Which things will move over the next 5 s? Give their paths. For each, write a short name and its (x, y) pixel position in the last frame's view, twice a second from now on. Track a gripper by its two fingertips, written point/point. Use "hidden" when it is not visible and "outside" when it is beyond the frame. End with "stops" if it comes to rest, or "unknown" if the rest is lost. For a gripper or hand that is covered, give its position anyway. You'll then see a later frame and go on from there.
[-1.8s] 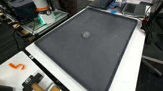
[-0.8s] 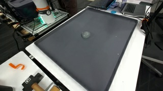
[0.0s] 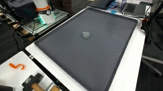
thin wooden stick: hidden hidden hidden hidden (84, 2) (88, 5) (89, 6) (93, 13) (96, 16) (98, 17) (99, 18)
gripper: outside outside outside outside outside (90, 0)/(90, 0) (91, 2)/(91, 2) (94, 10)/(94, 10) (98, 13)/(98, 12) (100, 12)/(100, 12) (100, 15)/(101, 14)

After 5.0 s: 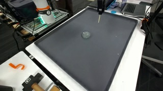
thin wooden stick: (99, 18) (99, 20) (96, 22) (95, 22) (95, 20) (95, 18) (91, 17) (88, 16) (87, 15) (86, 16) (85, 19)
gripper: (100, 15)/(101, 14) (99, 18)/(100, 17) (94, 19)/(95, 18) (94, 19)/(95, 18) (95, 18)/(96, 17) (94, 16)/(95, 14) (89, 14)/(90, 13) (86, 13)/(86, 12) (85, 12)/(86, 11) (84, 13)/(84, 11) (83, 13)/(84, 12)

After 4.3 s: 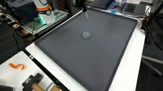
thin wooden stick: (87, 14) (86, 17) (85, 20) (84, 24) (86, 28) (85, 31) (86, 32) (86, 33) (86, 33) (86, 32) (86, 31)
gripper: (85, 12)/(85, 11) (83, 13)/(84, 12) (83, 14)/(84, 13) (83, 21)/(84, 20) (85, 26)/(86, 26) (85, 29)/(86, 28) (86, 30)/(86, 30) (86, 31)/(87, 30) (86, 31)/(86, 30) (86, 30)/(86, 30) (86, 29)/(86, 28)

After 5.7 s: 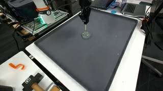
thin wooden stick: (86, 27) (86, 26) (87, 24) (89, 20) (91, 20) (91, 21) (91, 22) (92, 23) (92, 23) stops
gripper: (85, 24)/(86, 23) (85, 23)/(86, 23) (86, 22)/(87, 21) (90, 17)/(91, 16) (92, 16)/(92, 16) (93, 18)/(93, 17) (93, 18)/(93, 18) (93, 20)/(94, 20) stops

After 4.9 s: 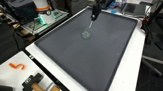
thin wooden stick: (91, 24) (91, 24) (90, 25) (89, 26) (88, 27) (89, 27) (88, 27) (87, 26) (88, 28) (88, 30) (88, 30)
gripper: (93, 21)/(93, 21) (92, 21)/(93, 21) (90, 23)/(91, 22) (89, 24)/(89, 23) (88, 25)/(88, 24) (87, 26)/(88, 25) (87, 25)/(88, 24) (85, 25)/(85, 24) (86, 28)/(86, 26) (86, 30)/(86, 28) (86, 30)/(86, 28)

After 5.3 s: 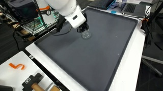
thin wooden stick: (88, 30) (89, 28) (90, 26) (90, 25) (89, 26) (89, 26) (88, 29) (87, 31) stops
gripper: (86, 29)/(87, 28) (88, 27)/(88, 25) (88, 24)/(89, 23) (90, 23)/(90, 22) (89, 23)/(89, 22) (89, 23)/(89, 22) (88, 27)/(88, 26) (87, 29)/(88, 28) (87, 30)/(87, 29) stops

